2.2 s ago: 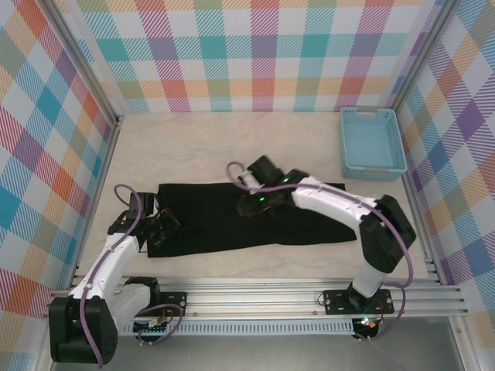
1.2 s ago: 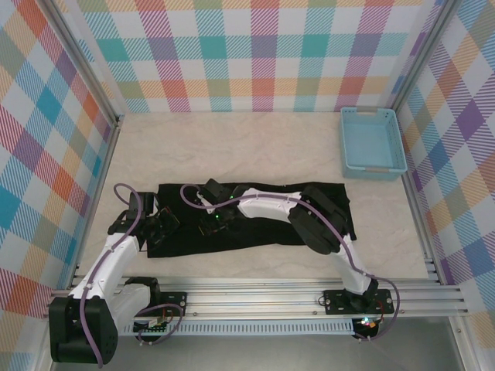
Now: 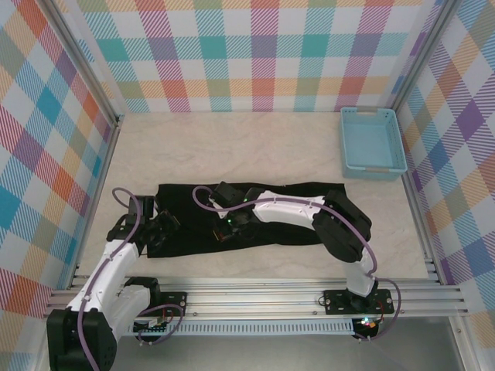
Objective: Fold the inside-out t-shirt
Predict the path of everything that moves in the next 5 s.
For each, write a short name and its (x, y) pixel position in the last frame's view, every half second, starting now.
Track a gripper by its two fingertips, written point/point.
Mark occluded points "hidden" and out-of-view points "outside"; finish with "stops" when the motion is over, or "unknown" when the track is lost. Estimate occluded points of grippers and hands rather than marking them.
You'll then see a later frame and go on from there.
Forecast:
robot's left gripper: (174, 226)/(176, 224) (164, 231)/(175, 222) (167, 233)/(178, 223) (161, 224)/(173, 215) (167, 214)/(172, 211) (166, 208)/(166, 208) (164, 201)/(164, 201) (157, 200)/(169, 192) (194, 216)/(207, 209) (200, 215)/(213, 209) (201, 214)/(214, 209)
robot's right gripper: (219, 236)/(219, 236) (229, 237)/(229, 237) (237, 236)/(240, 234) (231, 221)/(241, 219) (224, 213)/(229, 213) (226, 210)/(226, 210) (225, 204)/(226, 204) (234, 205)/(241, 204) (289, 201)/(303, 201) (311, 187)/(328, 189) (310, 181)/(325, 182)

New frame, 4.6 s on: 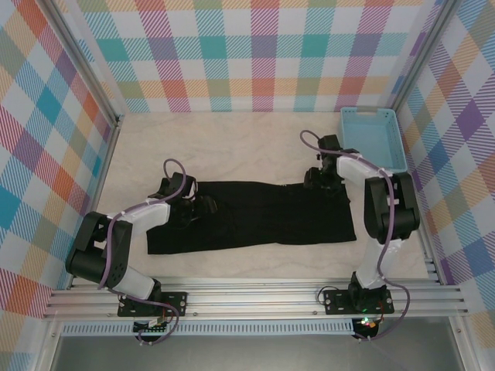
black t-shirt: (248, 215) (249, 214) (249, 214) (249, 214) (249, 214) (250, 214) (252, 213) (255, 213) (242, 211) (221, 205) (227, 200)
robot's left gripper: (200, 215)/(213, 209) (201, 214)/(215, 209) (153, 204)/(178, 192) (154, 213)/(178, 203) (159, 214)/(181, 205) (169, 211)/(186, 204) (183, 209)/(191, 206) (192, 211)/(192, 210) (161, 200)/(162, 200) (140, 183)/(141, 183) (196, 176)/(197, 176)
robot's right gripper: (310, 185)/(326, 187) (311, 181)/(326, 181) (283, 178)/(303, 176) (267, 191)/(284, 190) (266, 192)/(283, 190) (266, 191)/(283, 191) (267, 192)/(283, 191) (267, 193)/(285, 192) (273, 190)/(291, 188) (281, 192)/(300, 190) (285, 195)/(305, 194)

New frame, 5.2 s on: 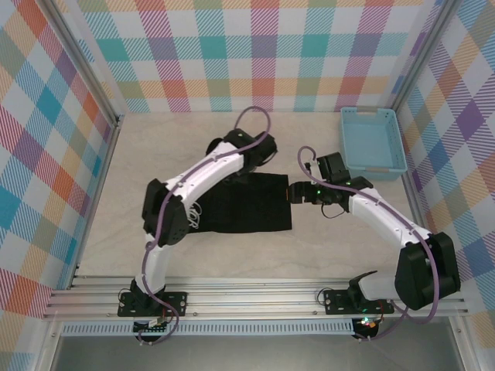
black t-shirt: (236, 198) (250, 200) (254, 200) (259, 200) (264, 200) (266, 201) (268, 205) stops
robot's left gripper: (222, 175)/(223, 175) (245, 180)/(246, 181) (252, 181)/(253, 181) (258, 179)/(259, 179) (265, 178)/(266, 178) (273, 178)/(274, 178) (287, 190)/(298, 190) (278, 183)/(298, 185) (229, 188)/(250, 187) (234, 204)/(253, 203) (234, 210)/(252, 209)
robot's right gripper: (291, 194)/(311, 194) (299, 196)/(320, 198) (297, 203)/(315, 206) (296, 208)/(312, 212) (293, 207)/(308, 210) (297, 202)/(313, 207) (310, 202)/(327, 208) (310, 205)/(329, 211) (286, 219)/(310, 219) (318, 211)/(334, 215) (288, 206)/(311, 205)

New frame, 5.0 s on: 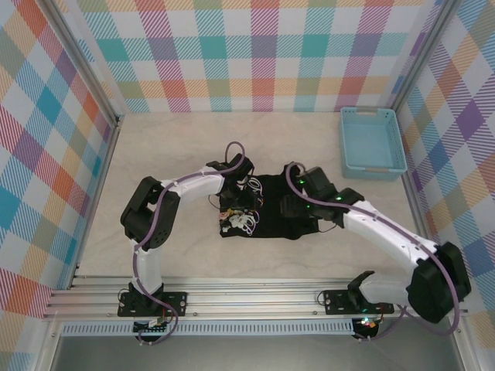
black t-shirt: (269, 205) (269, 206) (269, 206) (269, 206) (268, 210) (266, 215) (263, 222) (260, 227) stops
robot's left gripper: (234, 210)/(252, 209) (234, 210)/(252, 209) (234, 211)/(252, 210) (234, 211)/(252, 210) (231, 215)/(250, 214) (226, 206)/(246, 204) (219, 199)/(236, 196) (211, 229)/(230, 228) (256, 185)/(272, 186) (240, 189)/(256, 188) (222, 197)/(241, 195)
robot's right gripper: (288, 206)/(310, 205) (307, 211)/(312, 211) (310, 201)/(325, 204) (287, 173)/(307, 172) (313, 168)/(326, 169) (288, 185)/(301, 186) (280, 186)/(289, 188) (260, 172)/(269, 171) (284, 201)/(295, 205) (284, 193)/(292, 195) (273, 180)/(281, 181)

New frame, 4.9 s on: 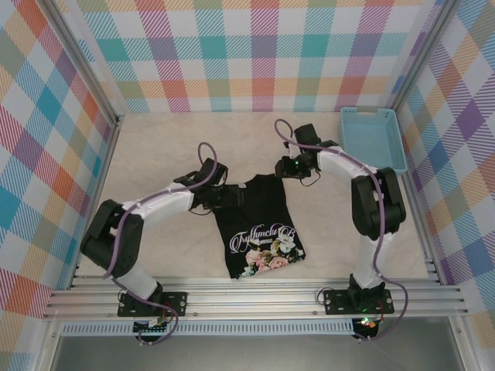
black t-shirt: (258, 227) (259, 226) (259, 224) (258, 223) (254, 221) (251, 218) (250, 217) (251, 209) (254, 189) (254, 191) (254, 194)
robot's left gripper: (218, 201)/(237, 199) (231, 222)/(248, 220) (217, 229)/(234, 226) (229, 201)/(245, 197) (220, 201)/(236, 196) (205, 183)/(224, 178) (210, 183)/(228, 177) (226, 185)/(232, 182) (231, 154)/(232, 153) (225, 117)/(227, 117) (233, 186)/(234, 185)
robot's right gripper: (277, 174)/(285, 175) (259, 197)/(265, 199) (268, 195)/(273, 196) (268, 186)/(273, 187) (271, 192)/(276, 193) (273, 177)/(288, 179) (269, 175)/(284, 177) (266, 182)/(272, 183) (265, 152)/(266, 152) (271, 118)/(271, 118) (278, 183)/(278, 183)

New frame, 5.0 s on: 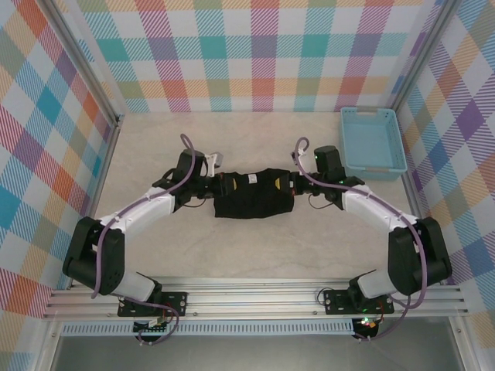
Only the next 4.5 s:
black t-shirt: (254, 194) (254, 192) (254, 191) (254, 189) (254, 189) (234, 176) (200, 156) (164, 141) stops
robot's left gripper: (233, 185)/(234, 185) (226, 185)/(229, 184) (203, 183)/(224, 179) (219, 190)/(237, 186) (213, 191)/(232, 185) (230, 190)/(236, 188) (192, 156)/(193, 155) (133, 126)/(149, 130) (132, 154)/(161, 146) (149, 194)/(175, 188)
robot's right gripper: (278, 182)/(278, 182) (272, 175)/(274, 175) (277, 168)/(288, 168) (264, 177)/(273, 178) (272, 172)/(282, 174) (274, 180)/(284, 182) (279, 174)/(290, 175) (281, 175)/(292, 175) (302, 178)/(328, 177) (332, 191)/(360, 191)

